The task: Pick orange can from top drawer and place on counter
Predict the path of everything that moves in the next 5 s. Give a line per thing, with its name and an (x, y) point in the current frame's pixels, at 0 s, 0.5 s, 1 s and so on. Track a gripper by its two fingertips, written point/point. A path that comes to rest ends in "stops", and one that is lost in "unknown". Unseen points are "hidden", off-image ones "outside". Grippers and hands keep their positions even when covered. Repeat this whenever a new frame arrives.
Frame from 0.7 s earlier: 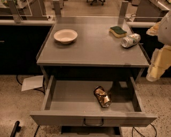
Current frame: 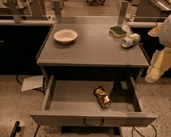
dented orange can: (102, 97) (102, 97) (102, 97) (102, 97) (102, 97) (102, 97) (102, 97) (102, 97) (102, 97) (101, 97) (99, 98)
robot gripper: (149, 81)/(149, 33) (143, 83)/(144, 51) (136, 86)/(139, 69) (125, 90)/(129, 84) (105, 99)/(108, 94) (102, 98)/(105, 93) (99, 100)/(105, 93) (95, 103)/(106, 93) (91, 105)/(107, 90) (88, 105)/(104, 92) (92, 102)/(100, 95)

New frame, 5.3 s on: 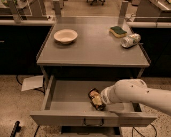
dented orange can: (97, 99) (97, 99) (97, 99) (96, 89) (104, 77) (104, 74) (103, 73) (98, 57) (93, 45) (92, 42) (93, 43)
robot gripper: (93, 101)/(99, 96) (93, 101)/(99, 96) (93, 101)/(99, 96) (93, 92)/(99, 86) (104, 79)/(107, 73) (104, 77)/(107, 70) (103, 76)/(107, 68) (98, 60)/(102, 53) (92, 46)/(97, 40) (91, 43)/(95, 38) (91, 42)/(96, 38)

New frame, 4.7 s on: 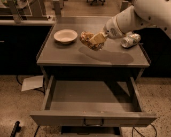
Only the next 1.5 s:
dented orange can: (92, 41) (93, 43) (94, 45) (95, 47)
robot gripper: (90, 41)/(95, 37) (91, 43)/(96, 39) (92, 44)/(97, 40) (93, 45)/(98, 41)

